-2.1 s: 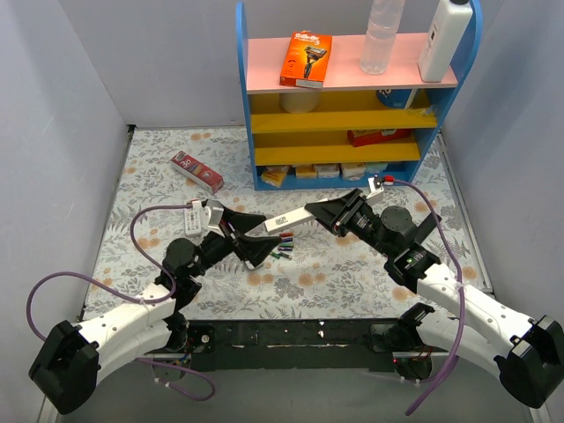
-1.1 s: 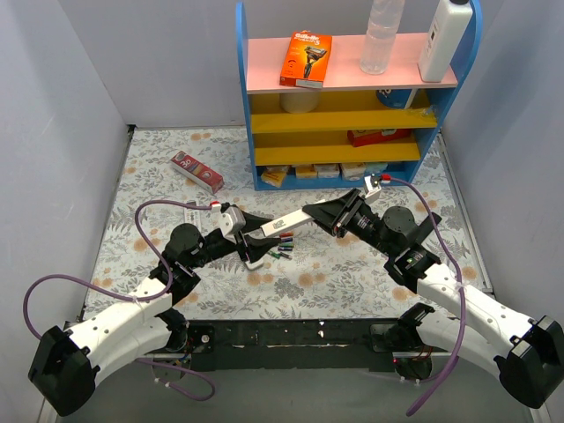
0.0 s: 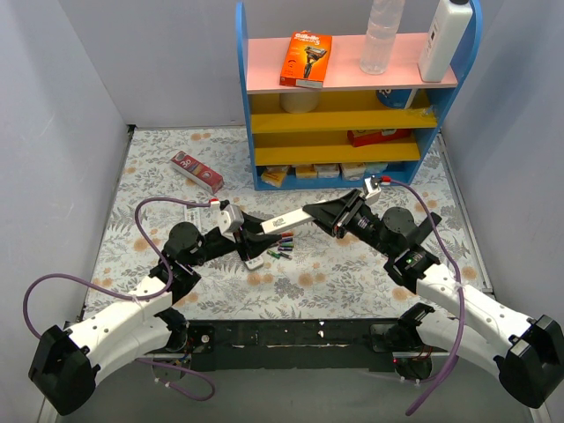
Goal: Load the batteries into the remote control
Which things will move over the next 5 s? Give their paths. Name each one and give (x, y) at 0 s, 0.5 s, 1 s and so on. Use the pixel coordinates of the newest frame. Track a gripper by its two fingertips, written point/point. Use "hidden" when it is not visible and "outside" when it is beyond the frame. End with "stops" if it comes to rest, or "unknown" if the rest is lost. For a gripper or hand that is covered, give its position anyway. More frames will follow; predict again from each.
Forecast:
white remote control: (292, 219) (299, 233) (304, 246) (305, 247) (303, 246) (299, 241) (303, 243) (305, 245) (306, 247) (308, 250) (308, 254)
white battery cover: (293, 219) (300, 233) (305, 246) (306, 248) (304, 247) (300, 243) (304, 246) (311, 251) (314, 253) (316, 256) (317, 259)
robot's left gripper: (277, 225)/(281, 235) (281, 240)/(285, 248) (284, 250)/(287, 257) (283, 252)/(287, 259) (283, 251)/(287, 259) (279, 247)/(283, 254) (283, 249)/(285, 257) (287, 250)/(289, 259) (289, 250)/(290, 258) (290, 251)/(291, 259) (290, 254)/(290, 263)
robot's right gripper: (304, 207)/(305, 210) (311, 222)/(312, 226) (322, 238)/(324, 244) (326, 241)/(328, 246) (326, 238)/(329, 242) (328, 238)/(339, 245) (306, 220)/(317, 207) (290, 253)/(293, 234) (293, 254)/(294, 243) (296, 255)/(297, 245) (295, 258)/(295, 248)

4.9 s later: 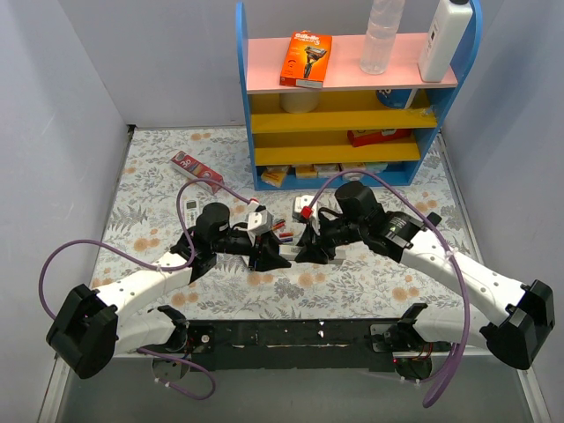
white remote control: (308, 253) (306, 257) (304, 257) (306, 253) (307, 251) (305, 247) (303, 243) (301, 242) (296, 237) (295, 247) (297, 251)
white battery cover: (317, 258) (314, 263) (312, 263) (316, 258) (316, 257) (314, 253) (309, 256) (299, 274) (302, 306) (303, 315) (303, 315)
robot's left gripper: (290, 254)/(290, 263) (288, 257)/(288, 265) (285, 259)/(286, 267) (288, 254)/(289, 263) (289, 253)/(290, 262) (287, 251)/(288, 259) (286, 249)/(287, 257) (284, 248)/(286, 255) (279, 242)/(283, 248) (276, 252)/(279, 260) (280, 254)/(281, 262)
robot's right gripper: (295, 258)/(295, 248) (290, 261)/(291, 252) (287, 261)/(289, 254) (291, 255)/(293, 247) (292, 254)/(294, 245) (290, 251)/(291, 243) (291, 248)/(293, 238) (295, 245)/(296, 242) (306, 250)/(316, 236) (305, 252)/(312, 231) (306, 262)/(309, 242)

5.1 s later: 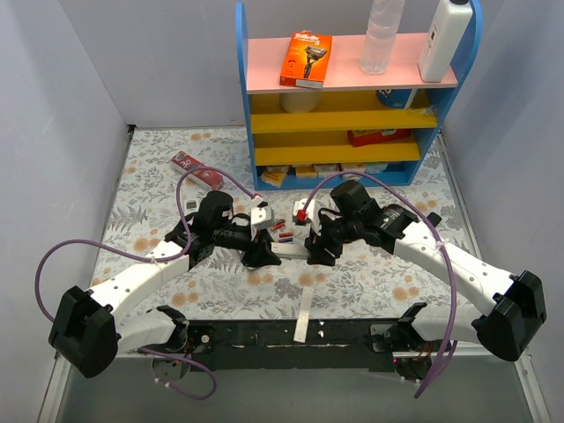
white remote control: (298, 252) (298, 252) (292, 234) (276, 234) (275, 231) (268, 231) (252, 230) (240, 230) stops
robot's left gripper: (281, 253)/(281, 262) (278, 238)/(284, 263) (257, 220)/(275, 218) (262, 222)/(276, 208) (270, 230)/(280, 220) (272, 225)/(276, 222) (243, 217)/(248, 213) (233, 222)/(238, 219) stops
robot's right gripper: (307, 261)/(309, 245) (308, 262)/(309, 253) (298, 246)/(303, 240) (283, 250)/(289, 245) (275, 247)/(282, 242) (273, 247)/(283, 240) (284, 241)/(307, 228) (300, 237)/(307, 232) (284, 241)/(287, 237) (284, 246)/(287, 243) (283, 245)/(285, 243)

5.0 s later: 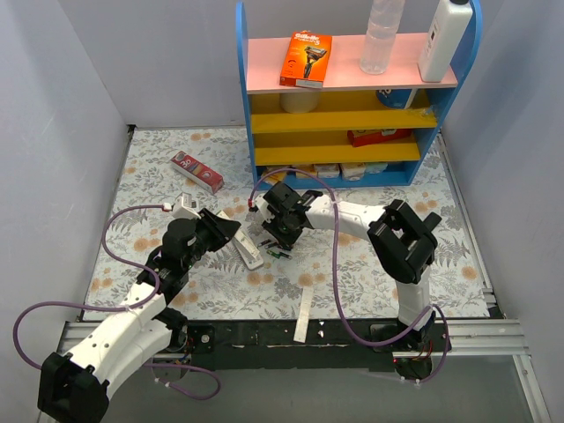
white remote control: (240, 233) (240, 233) (240, 233) (240, 233) (240, 233) (244, 233) (251, 233) (260, 228) (264, 225) (263, 222) (263, 220)
green battery: hidden hidden hidden hidden hidden hidden hidden (281, 218) (277, 222) (275, 224) (271, 228)
robot's left gripper: (233, 226)/(238, 222) (233, 226)/(238, 222) (234, 226)/(238, 223) (233, 226)/(238, 223) (233, 226)/(238, 223) (237, 226)/(242, 223) (250, 221)/(254, 220) (262, 214)/(264, 215) (269, 213)/(271, 215) (270, 210)/(271, 212) (269, 207)/(270, 208)
robot's right gripper: (283, 245)/(285, 243) (281, 246)/(285, 242) (284, 252)/(290, 245) (283, 243)/(286, 240) (284, 245)/(287, 242) (286, 245)/(286, 244) (294, 237)/(295, 236) (279, 219)/(279, 219) (277, 224)/(278, 224) (274, 227)/(274, 227) (271, 229)/(271, 229)

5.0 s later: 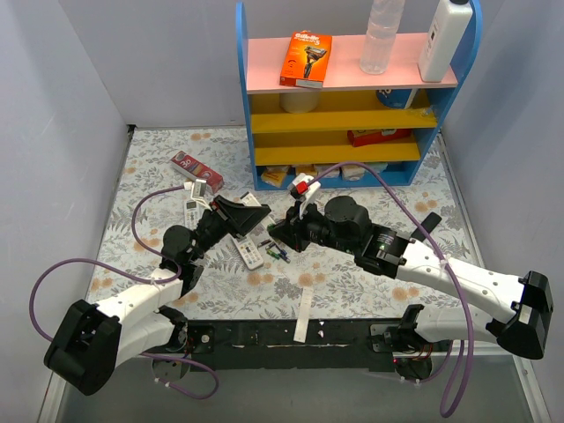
white remote control: (263, 219) (262, 218) (263, 219) (265, 219) (269, 217) (273, 219) (277, 221) (279, 222) (279, 223) (278, 226) (269, 235)
green battery: (271, 228) (273, 228) (271, 232) (274, 231) (277, 230) (279, 235) (281, 241) (282, 243) (282, 244) (282, 247) (275, 252)
robot's left gripper: (269, 206)/(270, 207) (268, 205)/(269, 206) (269, 207)/(270, 208) (270, 206)/(271, 207) (275, 205)/(276, 206) (281, 207)/(282, 208) (284, 211)/(285, 212) (286, 210)/(286, 211) (286, 210)/(286, 212) (285, 212)/(286, 213) (272, 220)/(274, 220)
robot's right gripper: (271, 229)/(272, 228) (273, 229)/(273, 228) (271, 233)/(275, 229) (267, 240)/(278, 226) (271, 239)/(281, 215) (286, 241)/(286, 227) (279, 239)/(279, 231) (276, 238)/(275, 234) (276, 235)/(276, 235) (276, 238)/(276, 238) (273, 251)/(274, 236)

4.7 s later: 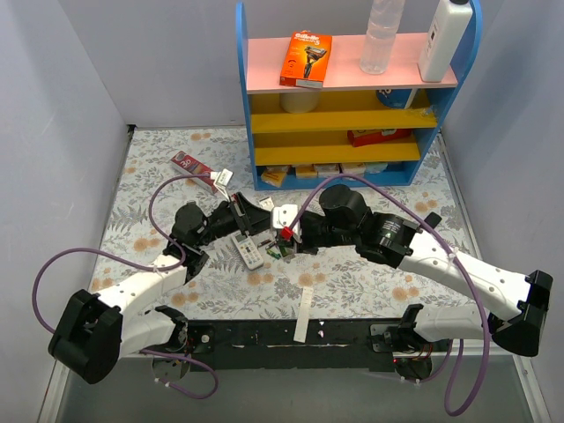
white remote control: (278, 228) (261, 240) (265, 239) (270, 238) (270, 237) (268, 235) (266, 235) (261, 231) (262, 233) (268, 230) (269, 230)
green battery: (283, 249) (268, 255) (272, 256) (274, 256) (274, 255) (273, 253) (272, 251) (268, 247) (269, 249) (273, 249) (274, 249)
robot's left gripper: (283, 216)/(284, 216) (261, 228)/(264, 228) (272, 226)/(275, 227) (277, 227)/(279, 229) (277, 227)/(279, 229) (274, 224)/(276, 225) (270, 223)/(272, 223) (265, 219)/(266, 217) (266, 220)/(267, 219) (274, 217)/(276, 218) (277, 219)/(278, 220)
robot's right gripper: (275, 244)/(275, 239) (274, 248)/(277, 232) (274, 256)/(275, 247) (273, 253)/(273, 249) (272, 253)/(272, 253) (272, 250)/(272, 249) (273, 248)/(273, 247) (272, 249)/(272, 249) (274, 244)/(274, 242) (274, 239)/(274, 231) (272, 243)/(271, 238)

